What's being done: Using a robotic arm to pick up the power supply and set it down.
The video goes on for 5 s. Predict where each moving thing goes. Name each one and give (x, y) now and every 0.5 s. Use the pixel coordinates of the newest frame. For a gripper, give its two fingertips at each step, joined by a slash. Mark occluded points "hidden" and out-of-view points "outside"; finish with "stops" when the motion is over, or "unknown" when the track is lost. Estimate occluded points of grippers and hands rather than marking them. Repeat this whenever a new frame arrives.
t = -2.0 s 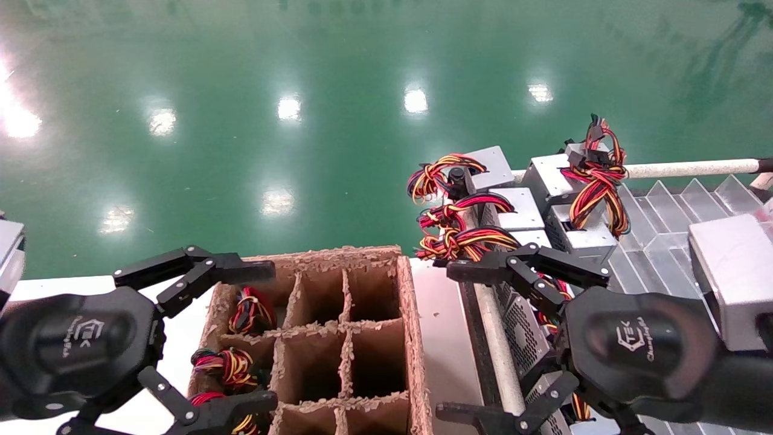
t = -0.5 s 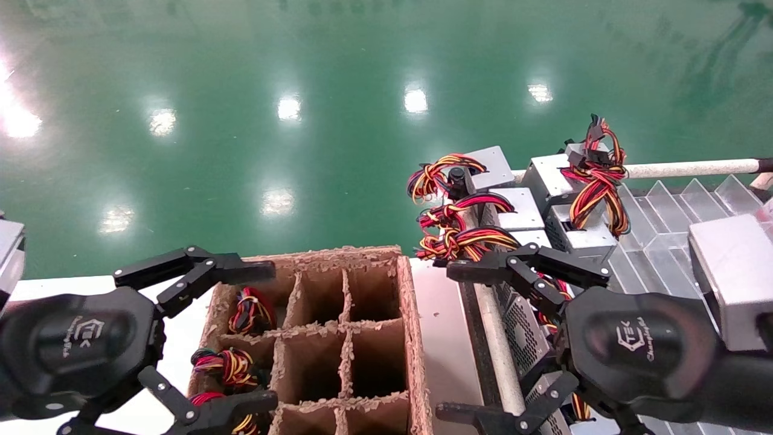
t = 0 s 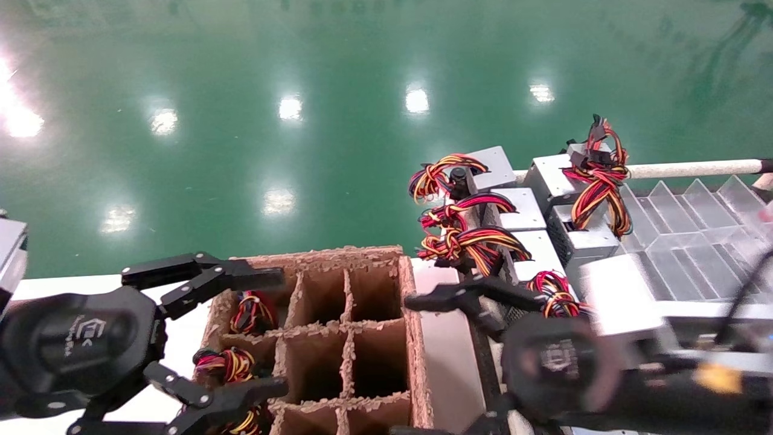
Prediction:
robot's left gripper: (238, 402)/(238, 301) (251, 376)/(250, 318) (256, 353)/(255, 337) stops
robot's right gripper: (391, 430)/(399, 322) outside/(260, 420) outside outside outside outside outside outside outside outside outside

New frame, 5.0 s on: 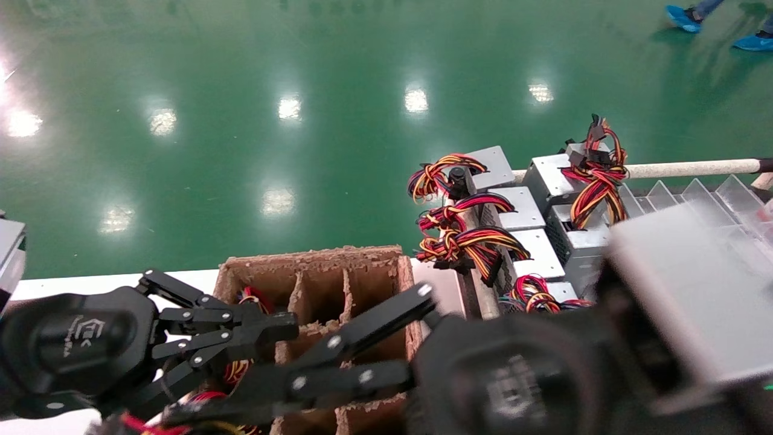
grey power supply with coloured cables: (181, 433) (320, 417) (495, 330) (636, 231) (720, 262) (680, 279) (658, 279) (642, 273) (626, 268) (642, 287) (656, 304)
robot's right gripper: outside (392, 361)/(389, 316) (661, 134)/(659, 100) outside outside outside outside outside (755, 157)/(761, 148) outside outside

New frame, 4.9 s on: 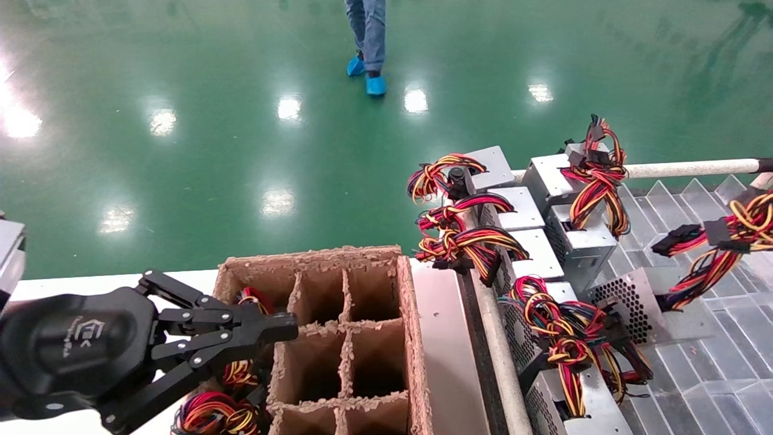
grey power supply with coloured cables: (656, 302) (654, 313) (647, 321) (630, 319) (625, 318) (623, 317) stops
robot's left gripper: (256, 348)/(256, 342) (256, 348)/(256, 342) (256, 348)/(256, 342) (256, 348)/(256, 342) (256, 348)/(256, 342) (256, 348)/(256, 342) (256, 348)/(256, 342) (256, 348)/(256, 342) (256, 348)/(256, 342) (256, 353)/(255, 337) (250, 377)/(250, 318)
robot's right gripper: outside outside (741, 235)/(744, 226) (668, 249)/(670, 240) (650, 247)/(653, 237) (648, 245)/(656, 221) (644, 241)/(659, 186) (632, 219)/(650, 136) (578, 261)/(590, 173) (528, 308)/(536, 214) (485, 358)/(490, 255)

